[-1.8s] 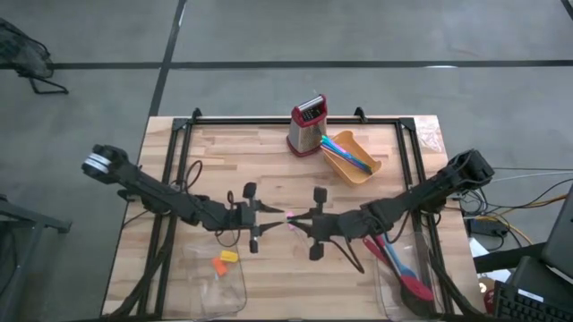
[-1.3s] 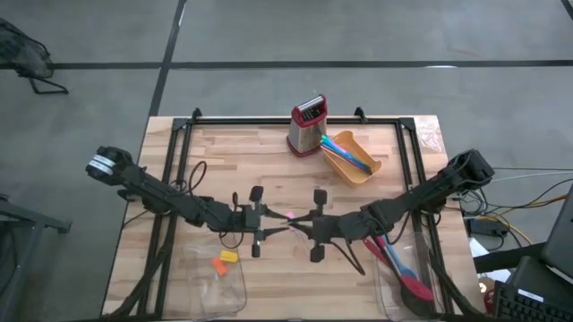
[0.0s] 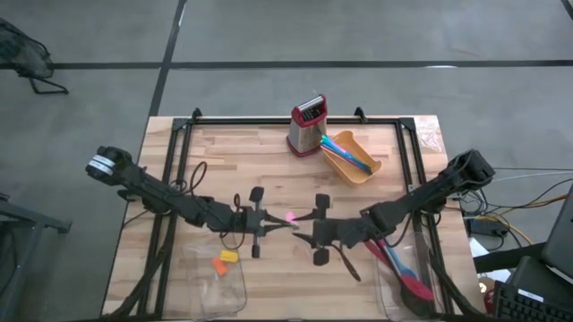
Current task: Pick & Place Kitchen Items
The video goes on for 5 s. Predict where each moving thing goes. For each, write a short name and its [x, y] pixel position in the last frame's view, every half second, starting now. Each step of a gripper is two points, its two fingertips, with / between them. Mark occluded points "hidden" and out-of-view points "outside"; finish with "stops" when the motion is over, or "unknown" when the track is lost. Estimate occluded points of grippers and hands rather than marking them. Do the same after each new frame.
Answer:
green spatula with clear handle: [292, 225] [291, 225] [259, 251] [216, 266] [210, 272] [223, 276] [229, 277] stops
robot's left gripper: [289, 223]/[289, 223] [289, 223]/[289, 223] [261, 244]/[260, 244] [217, 256]/[217, 256] [214, 259]/[214, 260] [220, 254]/[219, 257] [225, 253]/[222, 260] [243, 242]/[238, 253] [253, 248]/[249, 260] [266, 260]/[262, 271] [265, 261]/[261, 272]
robot's right gripper: [292, 231]/[292, 219] [295, 235]/[296, 217] [302, 240]/[303, 220] [301, 241]/[303, 219] [301, 240]/[303, 220] [301, 239]/[302, 221] [302, 238]/[304, 222] [291, 229]/[295, 214] [287, 224]/[294, 207] [286, 227]/[293, 212] [291, 226]/[294, 218]

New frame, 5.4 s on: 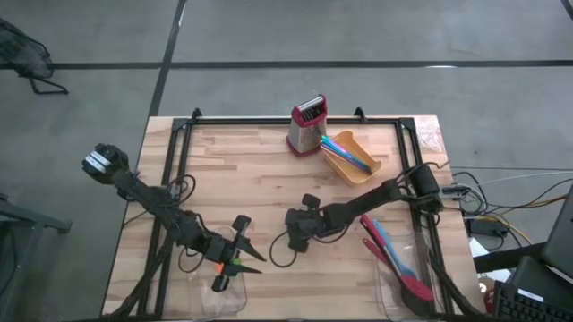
pink spatula with clear handle: hidden hidden hidden [286, 248] [283, 247] [284, 247] [272, 251] [242, 262] [216, 269] [209, 271] [208, 277]
robot's left gripper: [266, 261]/[262, 272] [273, 257]/[269, 267] [280, 240]/[278, 250] [281, 238]/[279, 248] [281, 240]/[279, 250] [281, 244]/[281, 246] [279, 247]/[279, 247] [262, 253]/[262, 253] [212, 256]/[212, 256] [199, 260]/[199, 260] [195, 274]/[195, 274]
robot's right gripper: [293, 222]/[293, 221] [293, 235]/[294, 234] [287, 251]/[287, 250] [283, 250]/[283, 248] [281, 248]/[281, 246] [281, 245]/[281, 243] [283, 252]/[283, 244] [294, 263]/[293, 249] stops

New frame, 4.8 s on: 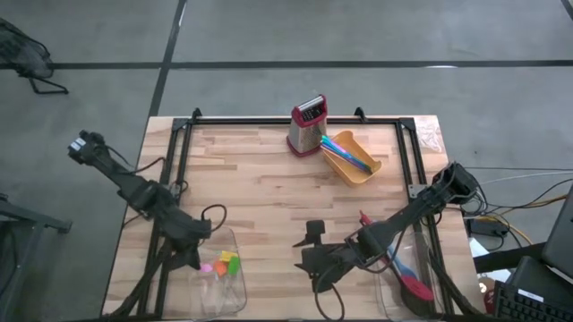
pink spatula with clear handle: [206, 277] [211, 276] [217, 275] stops
robot's left gripper: [198, 267]/[198, 267] [199, 264]/[199, 264] [214, 256]/[212, 262] [241, 229]/[239, 237] [261, 215]/[261, 215] [252, 204]/[252, 204] [233, 198]/[232, 199] [222, 197]/[222, 197] stops
robot's right gripper: [295, 264]/[294, 247] [294, 264]/[293, 249] [292, 261]/[291, 246] [285, 240]/[284, 233] [280, 211]/[280, 211] [319, 199]/[319, 199] [349, 193]/[349, 193] [360, 194]/[360, 194] stops

